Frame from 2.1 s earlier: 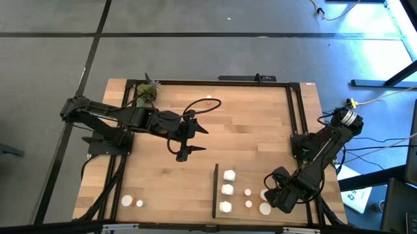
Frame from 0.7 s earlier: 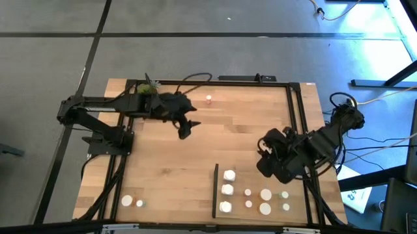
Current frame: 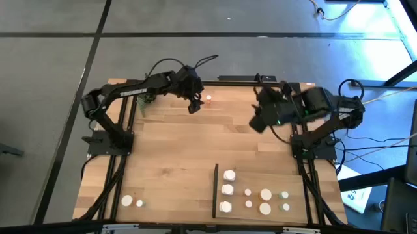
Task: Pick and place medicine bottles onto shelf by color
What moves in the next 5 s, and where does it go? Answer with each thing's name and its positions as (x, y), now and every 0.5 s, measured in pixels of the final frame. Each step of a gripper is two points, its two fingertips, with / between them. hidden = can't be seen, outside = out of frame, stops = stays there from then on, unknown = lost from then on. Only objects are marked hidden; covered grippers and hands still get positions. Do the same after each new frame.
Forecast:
robot's left gripper: (201, 93)/(204, 104) (203, 95)/(205, 104) (205, 94)/(207, 104) (206, 94)/(208, 104) (208, 96)/(209, 106) (210, 94)/(211, 104) (210, 97)/(211, 106) (211, 97)/(211, 105) (210, 99)/(211, 103) (214, 103)/(214, 106) (225, 115)/(225, 119)
robot's right gripper: (252, 107)/(258, 100) (247, 87)/(253, 81) (246, 83)/(253, 77) (243, 83)/(250, 78) (243, 83)/(250, 78) (243, 83)/(250, 77) (243, 82)/(250, 77) (243, 82)/(250, 76) (243, 82)/(250, 77) (241, 87)/(247, 81) (246, 108)/(248, 100)

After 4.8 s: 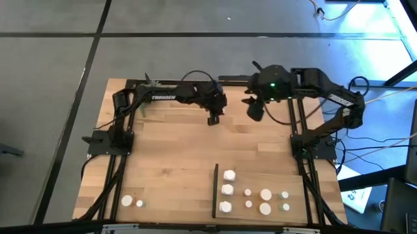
robot's left gripper: (223, 110)/(223, 114) (228, 126)/(228, 130) (230, 142)/(231, 146) (229, 138)/(230, 142) (227, 133)/(228, 137) (223, 131)/(224, 135) (222, 131)/(224, 135) (222, 129)/(224, 134) (222, 126)/(224, 133) (215, 123)/(218, 131) (204, 125)/(207, 135)
robot's right gripper: (241, 100)/(245, 93) (256, 127)/(254, 118) (262, 142)/(258, 132) stops

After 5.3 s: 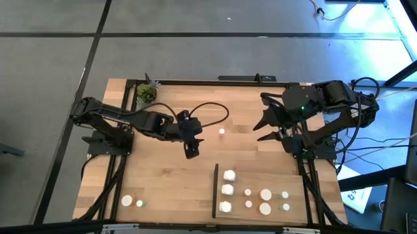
robot's left gripper: (201, 130)/(203, 140) (198, 132)/(201, 142) (194, 130)/(197, 140) (188, 129)/(191, 140) (181, 123)/(184, 133) (180, 119)/(183, 129) stops
robot's right gripper: (258, 141)/(254, 131) (249, 140)/(246, 131) (241, 145)/(238, 137) (230, 144)/(228, 133) (226, 136)/(224, 126) (222, 136)/(221, 127) (222, 134)/(220, 125) (221, 136)/(220, 127) (225, 139)/(223, 130) (223, 138)/(221, 130) (222, 136)/(221, 132)

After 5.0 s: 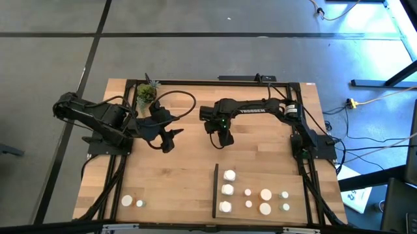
robot's right gripper: (222, 136)/(221, 132) (224, 138)/(223, 133) (233, 146)/(233, 141) (249, 166)/(250, 160) (248, 180)/(249, 175) (247, 182)/(248, 177) stops

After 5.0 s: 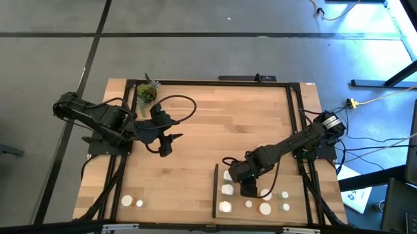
robot's left gripper: (180, 124)/(183, 134) (180, 124)/(183, 134) (180, 124)/(183, 134) (180, 124)/(183, 135) (179, 135)/(180, 145) (163, 159)/(161, 169) (148, 180)/(147, 190) (138, 197)/(138, 207) (138, 197)/(139, 207) (139, 201)/(139, 212) (138, 201)/(139, 211)
robot's right gripper: (246, 183)/(246, 176) (245, 183)/(246, 177) (245, 185)/(247, 176) (244, 181)/(246, 172) (245, 180)/(246, 171) (233, 161)/(234, 150) (231, 157)/(228, 146) (230, 157)/(225, 145) stops

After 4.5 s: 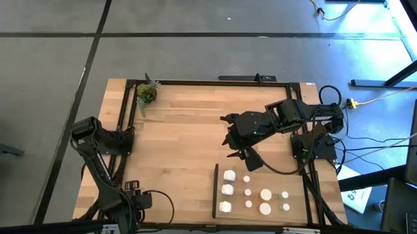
robot's left gripper: (139, 201)/(139, 212) (138, 201)/(139, 211) (139, 200)/(139, 210) (142, 214)/(141, 225) (143, 217)/(142, 227) (143, 215)/(143, 226) (143, 214)/(143, 224) (143, 214)/(142, 224) (142, 214)/(142, 224) (144, 214)/(144, 218) (150, 202)/(150, 205)

